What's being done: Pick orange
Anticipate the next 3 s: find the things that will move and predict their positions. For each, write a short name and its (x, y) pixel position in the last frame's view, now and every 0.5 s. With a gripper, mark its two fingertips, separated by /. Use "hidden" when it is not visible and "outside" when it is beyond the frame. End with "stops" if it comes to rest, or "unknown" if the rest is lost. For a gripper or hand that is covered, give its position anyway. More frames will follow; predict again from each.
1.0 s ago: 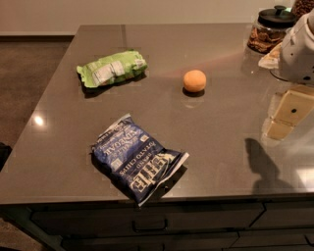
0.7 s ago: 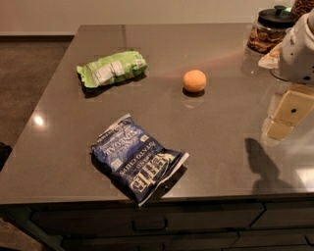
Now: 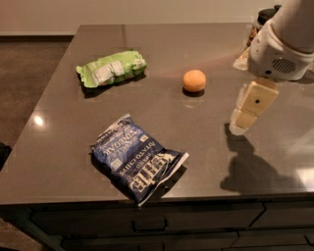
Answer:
robot gripper: (235, 131)/(235, 66) (209, 119)/(222, 66) (189, 109)/(211, 64) (176, 100)/(203, 63) (173, 94)/(200, 60) (176, 92)/(203, 61) (180, 93)/(203, 68)

